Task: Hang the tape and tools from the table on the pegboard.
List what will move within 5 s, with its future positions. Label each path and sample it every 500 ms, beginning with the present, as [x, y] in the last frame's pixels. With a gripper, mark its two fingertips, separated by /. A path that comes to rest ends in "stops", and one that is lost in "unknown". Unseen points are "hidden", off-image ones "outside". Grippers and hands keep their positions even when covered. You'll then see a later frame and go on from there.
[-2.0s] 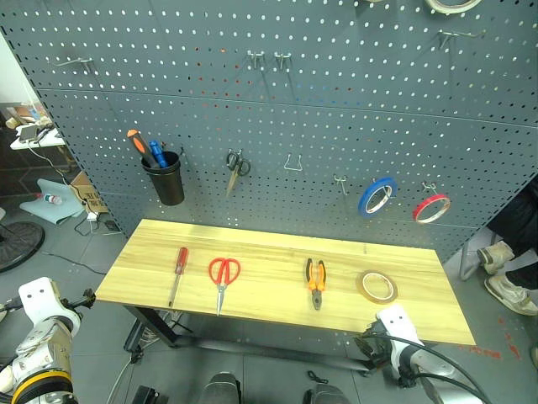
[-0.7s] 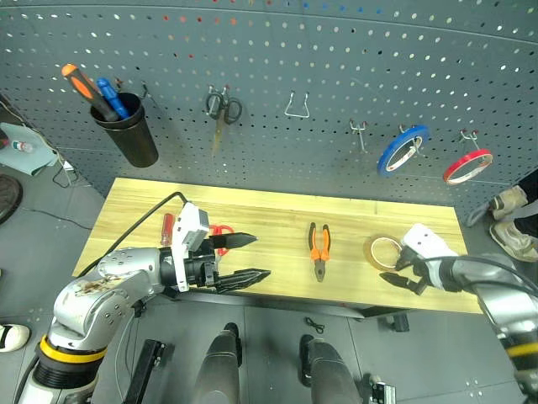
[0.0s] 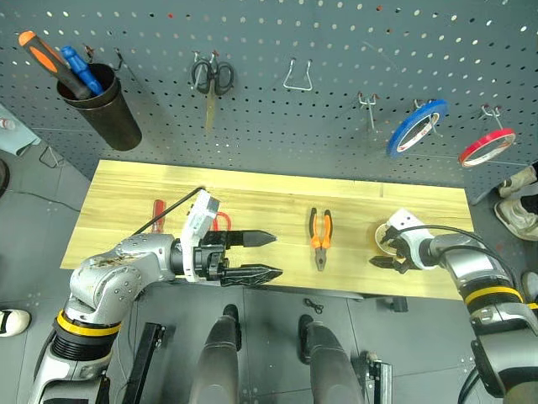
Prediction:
yellow tape roll: [388, 238] [384, 234] [390, 192] [373, 146] [363, 162] [358, 165] [354, 165] [371, 155] [372, 151] [375, 151] [379, 150]
orange and black pliers: [320, 238] [319, 237] [321, 247] [322, 257] [321, 258] [320, 256] [319, 254] [328, 249] [328, 247] [326, 253] [328, 148]
red-handled scissors: [215, 237] [214, 236] [218, 251] [223, 256] [222, 258] [221, 255] [220, 252] [224, 242] [224, 240] stops
red-handled screwdriver: [156, 230] [154, 229] [166, 238] [172, 252] [171, 253] [172, 250] [172, 245] [174, 232] [173, 231] stops
left gripper: [277, 238]/[283, 271] [276, 242]/[282, 275] [271, 197]/[283, 211] [274, 166]/[290, 176] [272, 169]/[288, 180] [249, 206]/[264, 219] [220, 252]/[234, 268] [218, 252]/[232, 268] [216, 252]/[231, 267] [215, 251]/[230, 265] [203, 176]/[216, 182]
right gripper: [369, 260]/[381, 242] [376, 252]/[380, 245] [369, 216]/[379, 211] [352, 174]/[366, 168] [348, 189]/[361, 182] [328, 214]/[342, 198] [304, 242]/[315, 218] [319, 242]/[333, 231] [318, 239]/[333, 231] [315, 244]/[326, 238] [309, 136]/[330, 134]

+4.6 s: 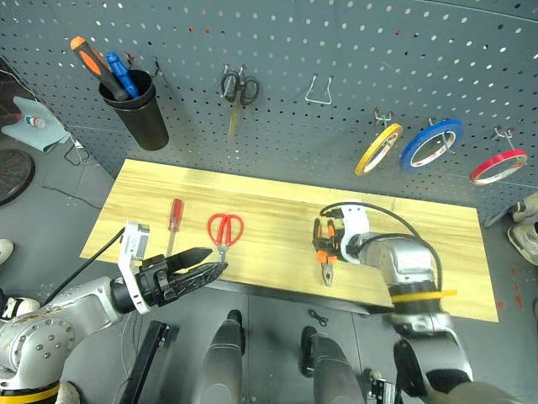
yellow tape roll: [378, 149] [379, 150] [381, 151] [384, 152] hidden hidden [371, 146] [351, 142] stops
orange and black pliers: [325, 250] [329, 123] [333, 23] [340, 37] [340, 56] [334, 77] [317, 78] [295, 77] stops
red-handled scissors: [224, 238] [225, 237] [226, 237] [227, 237] [227, 237] [226, 237] [220, 238] [212, 240] [210, 225] [211, 207] [212, 183]
red-handled screwdriver: [173, 228] [175, 227] [176, 226] [177, 226] [176, 227] [176, 227] hidden [157, 233] hidden hidden hidden
left gripper: [214, 250]/[229, 264] [200, 157]/[212, 162] [192, 84]/[201, 81] [203, 91]/[213, 88] [207, 124]/[222, 124] [204, 172]/[227, 178] [195, 223]/[223, 226] [200, 250]/[227, 249] [200, 242]/[220, 242] [198, 227]/[211, 228] [198, 206]/[205, 208]
right gripper: [313, 242]/[324, 237] [309, 110]/[332, 109] [307, 7]/[340, 10] [317, 28]/[347, 27] [318, 76]/[352, 66] [314, 142]/[356, 119] [294, 245]/[313, 213] [293, 268]/[304, 229] [289, 247]/[304, 206] [284, 220]/[304, 177] [279, 189]/[304, 143]

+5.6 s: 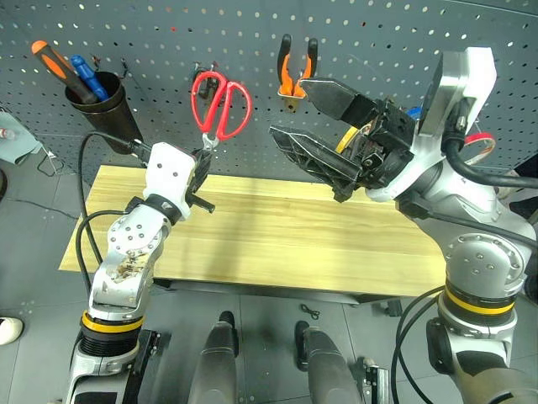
yellow tape roll: [354, 138] [352, 139] [348, 139] [355, 133] [364, 126] [372, 124] [378, 131] [376, 136] [374, 134] [370, 135] [364, 142]
orange and black pliers: [295, 73] [294, 74] [289, 73] [294, 64] [302, 53] [309, 51] [328, 55] [333, 56] [328, 54] [320, 60] [313, 74]
red-handled scissors: [216, 123] [204, 118] [206, 107] [208, 97] [208, 87] [214, 84] [226, 82] [232, 81] [230, 82] [228, 87] [228, 98]
red-handled screwdriver: hidden hidden [152, 234] [154, 230] [155, 226] [158, 198] hidden hidden [122, 55] [125, 62] [132, 76]
left gripper: [203, 151]/[211, 152] [183, 160]/[221, 164] [146, 219]/[193, 221] [141, 226]/[177, 227] [145, 218]/[167, 217] [154, 191]/[165, 192] [123, 64]/[137, 65] [97, 0]/[126, 0] [80, 0]/[129, 0] [142, 95]/[186, 108] [216, 201]/[244, 223]
right gripper: [270, 127]/[299, 81] [288, 134]/[323, 98] [274, 214]/[295, 174] [264, 229]/[281, 187] [257, 222]/[273, 181] [255, 187]/[274, 146] [262, 92]/[288, 57] [269, 41]/[303, 12] [274, 61]/[307, 30] [292, 154]/[320, 127] [327, 233]/[353, 223]

